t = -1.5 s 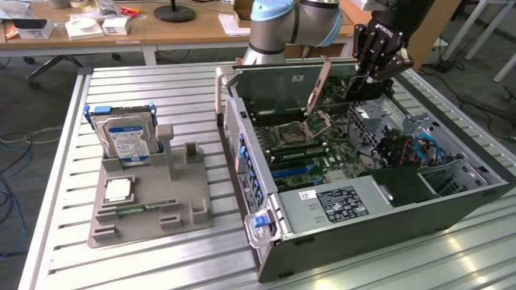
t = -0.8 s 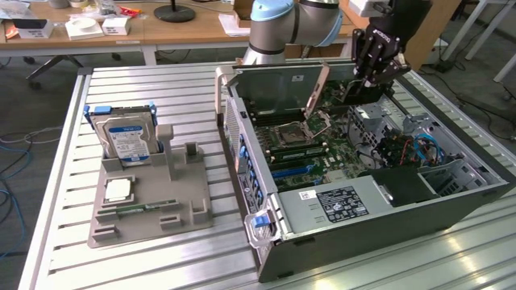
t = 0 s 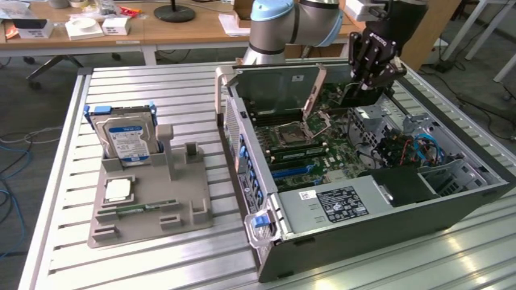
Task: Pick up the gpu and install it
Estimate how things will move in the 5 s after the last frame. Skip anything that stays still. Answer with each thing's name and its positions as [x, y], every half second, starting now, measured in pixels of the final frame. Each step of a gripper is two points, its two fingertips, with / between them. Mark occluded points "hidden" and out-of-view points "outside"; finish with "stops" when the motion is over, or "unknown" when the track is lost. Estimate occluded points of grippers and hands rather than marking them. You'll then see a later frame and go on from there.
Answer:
graphics card with metal bracket: [346, 95] [345, 96] [344, 98] [342, 99] [341, 101] [339, 104] stops
black robot gripper: [362, 91]/[359, 86] [361, 93]/[358, 88] [360, 94]/[356, 90] [358, 96]/[355, 91] [357, 98]/[354, 93] [355, 99]/[352, 95] stops

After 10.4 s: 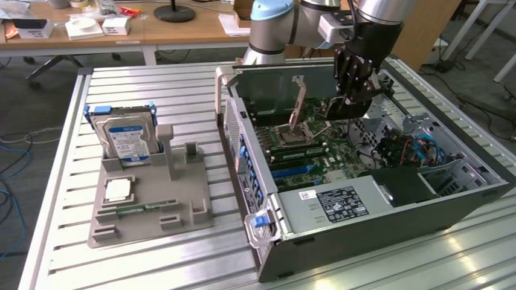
graphics card with metal bracket: [331, 109] [331, 110] [332, 111] [332, 112] [334, 114] [335, 116] [333, 117] [331, 117] [328, 118] [324, 118] [321, 118]
black robot gripper: [346, 106]/[343, 101] [347, 107]/[343, 103] [347, 108]/[344, 104] [348, 110]/[345, 105] [350, 112]/[347, 107] [352, 114]/[348, 109] [349, 114]/[346, 109] [347, 114]/[344, 109] [344, 114]/[341, 110] [340, 115]/[337, 110] [337, 115]/[334, 110]

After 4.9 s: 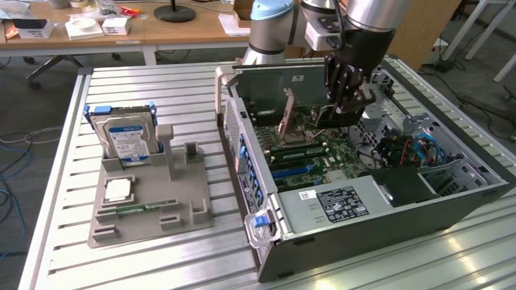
graphics card with metal bracket: [322, 118] [321, 119] [320, 120] [319, 122] [318, 124] [317, 127] [315, 130] [314, 132] [313, 135] [312, 138] [313, 140]
black robot gripper: [337, 115]/[334, 110] [336, 116]/[333, 111] [335, 116]/[332, 112] [333, 119]/[330, 114] [332, 121]/[329, 116] [331, 124]/[328, 119] [330, 126]/[327, 122] [328, 129]/[326, 124] [327, 132]/[324, 127] [326, 135]/[323, 130] [327, 137]/[325, 132]

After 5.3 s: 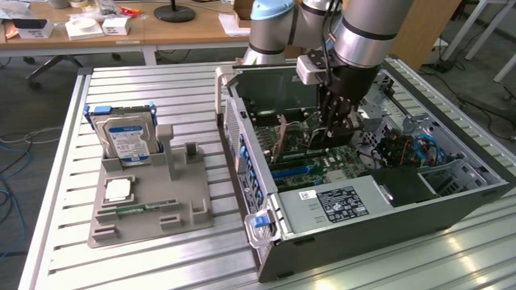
graphics card with metal bracket: [314, 141] [314, 142] [314, 143] [313, 144] [312, 145] [311, 146] [310, 147] [309, 148] [308, 149] stops
black robot gripper: [328, 139]/[326, 134] [329, 139]/[326, 135] [329, 140]/[327, 135] [328, 141]/[325, 136] [326, 142]/[324, 138] [325, 143]/[323, 139] [324, 145]/[321, 140] [323, 146]/[320, 141] [322, 146]/[320, 142] stops

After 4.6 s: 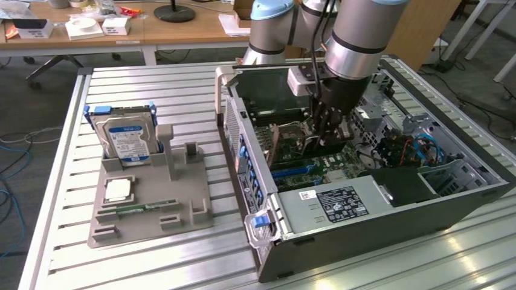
graphics card with metal bracket: [307, 150] [306, 152] [305, 153] [305, 154] [304, 154] [304, 155] [303, 155] [301, 156] stops
black robot gripper: [321, 147]/[318, 143] [320, 149]/[317, 144] [318, 151]/[316, 146] [318, 151]/[315, 147] [317, 152]/[315, 147] [317, 152]/[314, 148] [315, 153]/[313, 148] [314, 154]/[311, 149] stops

